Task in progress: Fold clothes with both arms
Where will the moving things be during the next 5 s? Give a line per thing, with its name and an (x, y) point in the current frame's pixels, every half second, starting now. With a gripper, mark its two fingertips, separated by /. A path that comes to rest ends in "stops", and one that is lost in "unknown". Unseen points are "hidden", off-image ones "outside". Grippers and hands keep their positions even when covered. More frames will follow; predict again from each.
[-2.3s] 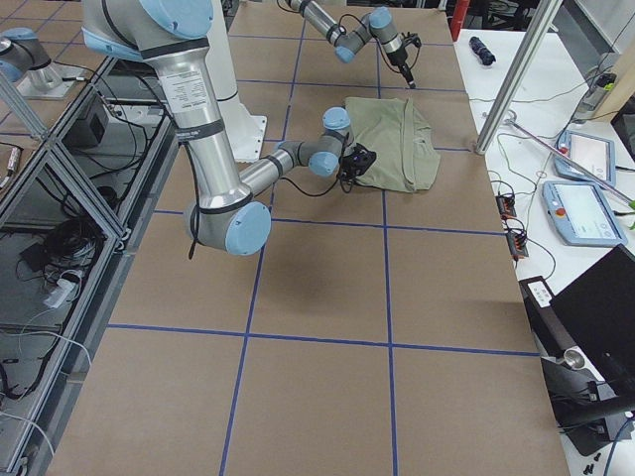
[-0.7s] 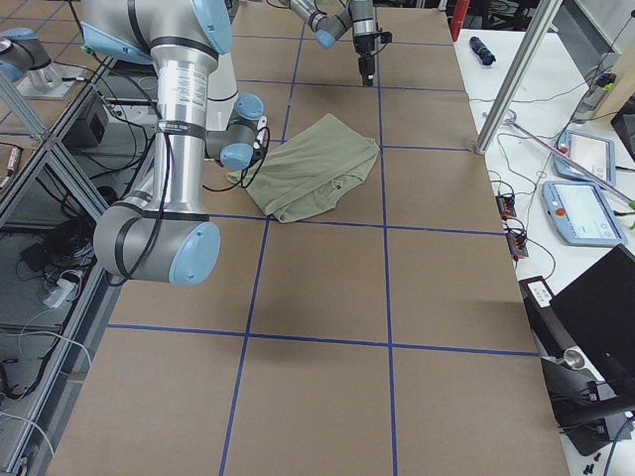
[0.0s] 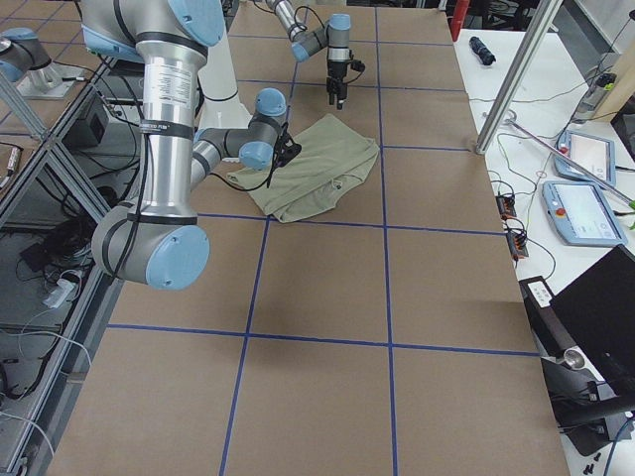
olive green shirt: (308, 169) (310, 167) (313, 165) (323, 160) (352, 145) (364, 139) stops
robot's left gripper: (332, 107)/(339, 111) (324, 115)/(331, 120) (327, 119)/(329, 122) (353, 110)/(353, 110) (399, 100)/(399, 101) (423, 106)/(423, 106) (418, 97)/(422, 99) (395, 81)/(398, 82) (387, 75)/(390, 76) stops
robot's right gripper: (277, 153)/(258, 168) (288, 154)/(270, 169) (289, 155)/(270, 170) (290, 153)/(271, 168) (295, 151)/(277, 167) (308, 147)/(289, 164) (320, 142)/(304, 161) (323, 134)/(312, 153) (315, 129)/(312, 146) (312, 126)/(316, 141) (306, 133)/(313, 146)

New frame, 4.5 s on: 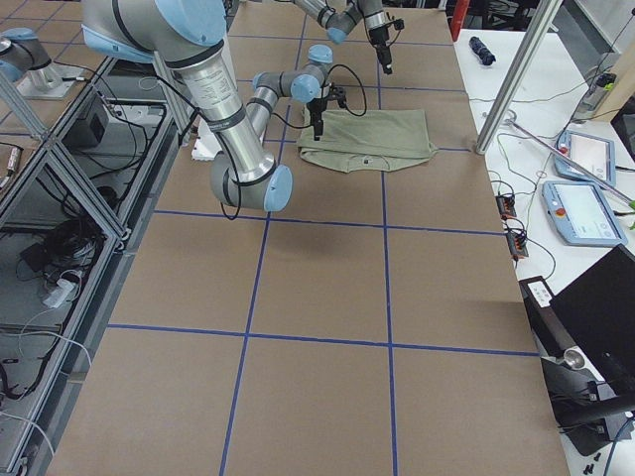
robot's right gripper: (312, 126)/(316, 141) (306, 133)/(312, 146) (303, 135)/(309, 145) (302, 139)/(305, 144) (300, 140)/(303, 146) (303, 143)/(303, 143) (299, 151)/(300, 152) (291, 159)/(293, 162) (304, 152)/(310, 163) (340, 150)/(347, 162) (352, 156)/(359, 167)

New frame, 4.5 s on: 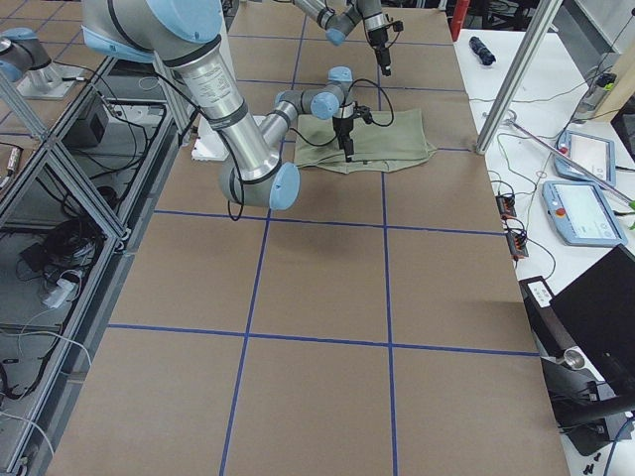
robot's right gripper: (342, 150)/(348, 162) (352, 157)/(360, 168) (366, 178)/(376, 189) (382, 155)/(392, 165) (392, 143)/(401, 153) (392, 149)/(400, 159) (395, 161)/(403, 170) (406, 177)/(416, 189) (391, 155)/(393, 169) (352, 142)/(342, 157) (318, 146)/(304, 160)

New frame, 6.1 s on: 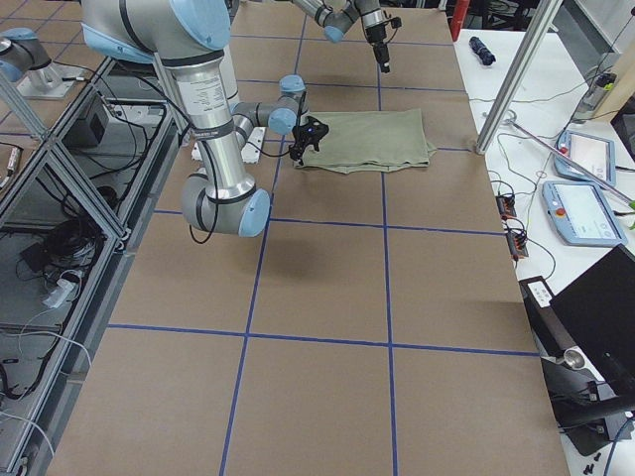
robot's left gripper: (384, 74)/(387, 74) (384, 74)/(387, 74) (384, 74)/(387, 74) (384, 74)/(387, 74) (377, 72)/(381, 72) (343, 81)/(348, 80) (313, 100)/(321, 101) (299, 108)/(307, 111) (294, 113)/(300, 116) stops
robot's right gripper: (316, 152)/(302, 165) (315, 153)/(302, 165) (310, 158)/(305, 163) (310, 156)/(308, 157) (308, 151)/(307, 152) (303, 153)/(302, 155) stops

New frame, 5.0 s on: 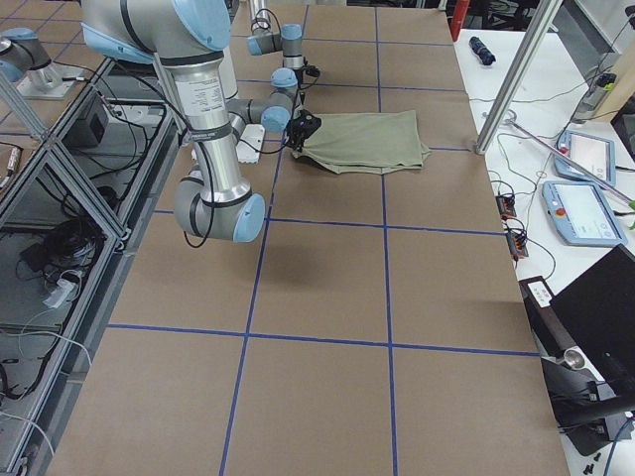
robot's left gripper: (294, 115)/(298, 117) (293, 116)/(296, 117) (292, 116)/(295, 118) (291, 117)/(294, 119) (291, 116)/(292, 116) (289, 106)/(290, 106) (286, 90)/(286, 90) (310, 78)/(310, 78) (345, 84)/(345, 84) (365, 87)/(365, 87) (379, 91)/(379, 91)
robot's right gripper: (301, 151)/(300, 152) (301, 150)/(300, 151) (301, 148)/(300, 149) (301, 148)/(300, 149) (301, 148)/(300, 149) (300, 146)/(299, 147) (297, 132)/(295, 134) (319, 125)/(317, 126) (350, 131)/(349, 132) (376, 136)/(375, 137) (391, 137)/(390, 138)

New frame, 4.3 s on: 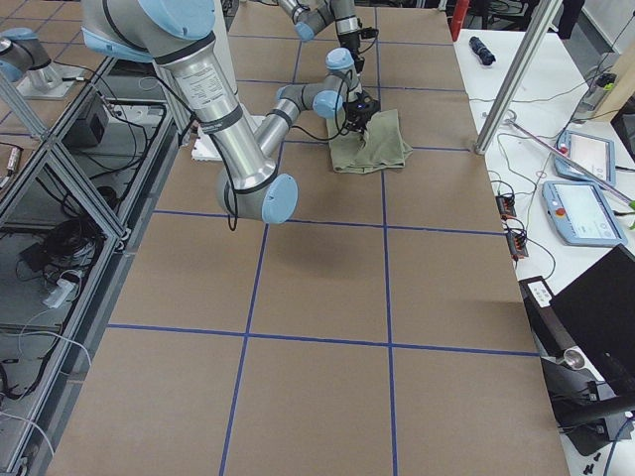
robot's left gripper: (357, 86)/(357, 86) (374, 87)/(374, 87) (381, 95)/(382, 95) (388, 98)/(389, 98) (408, 95)/(412, 96) (410, 83)/(413, 85) (406, 48)/(405, 51) (403, 12)/(399, 19) outside outside outside
robot's right gripper: (364, 133)/(363, 134) (386, 135)/(385, 136) (393, 139)/(391, 141) (396, 144)/(394, 146) (425, 151)/(414, 165) (438, 165)/(427, 183) (438, 209)/(435, 231) (419, 236)/(422, 264) (389, 243)/(391, 272) (388, 244)/(390, 272) (384, 248)/(385, 277)

